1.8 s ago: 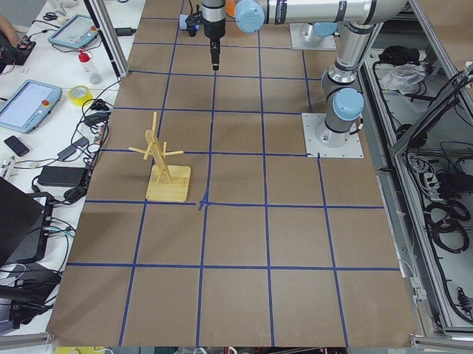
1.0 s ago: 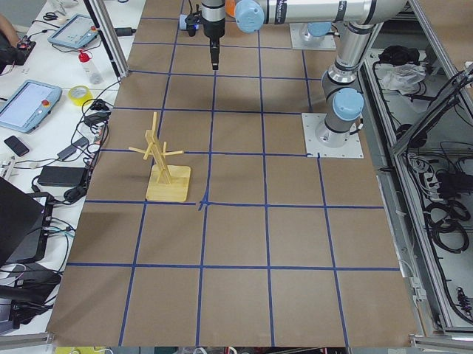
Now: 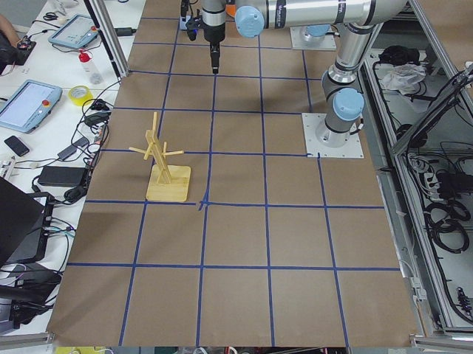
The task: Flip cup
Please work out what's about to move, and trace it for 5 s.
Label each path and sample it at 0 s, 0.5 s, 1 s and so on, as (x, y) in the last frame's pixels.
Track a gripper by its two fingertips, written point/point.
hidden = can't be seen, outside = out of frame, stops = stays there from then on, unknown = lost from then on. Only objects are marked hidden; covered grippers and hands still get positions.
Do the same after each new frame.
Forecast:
light blue cup: (183, 23) (183, 23) (184, 23) (188, 32) (193, 43) (200, 58) (205, 75) (205, 79) (205, 83) stops
robot's left gripper: (215, 74)/(214, 60) (213, 74)/(213, 60) (213, 74)/(213, 60) (213, 74)/(212, 59) (210, 77)/(209, 62) (210, 78)/(209, 63) (210, 78)/(209, 63) (211, 78)/(209, 63) (212, 78)/(210, 63) (212, 80)/(210, 65) (208, 82)/(205, 65)
robot's right gripper: (185, 24)/(187, 14) (184, 29)/(186, 19) (184, 30)/(186, 21) (183, 25)/(182, 18) (197, 53)/(190, 45) (213, 75)/(202, 67) (213, 86)/(199, 81) (214, 86)/(200, 82) (213, 82)/(197, 77) (208, 66)/(192, 59) (209, 25)/(195, 18)

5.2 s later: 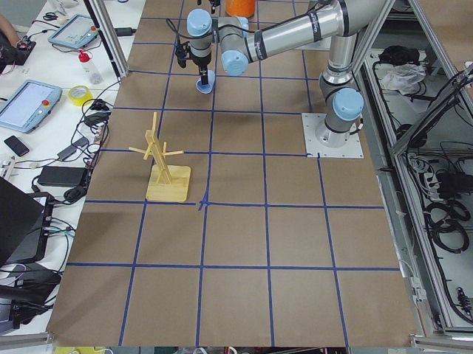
light blue cup: (205, 83) (205, 83) (204, 82) (204, 81) (198, 82) (188, 85) (181, 92) (179, 103) (177, 114) stops
robot's left gripper: (204, 84)/(201, 66) (202, 85)/(199, 67) (203, 88)/(201, 71) (204, 84)/(202, 73) (199, 75)/(198, 74) (192, 79)/(191, 79) (177, 87)/(177, 86) (173, 104)/(173, 104) (176, 110)/(176, 109) (178, 112)/(178, 111) (178, 110)/(180, 102)
robot's right gripper: (212, 15)/(200, 7) (215, 4)/outside outside outside stops

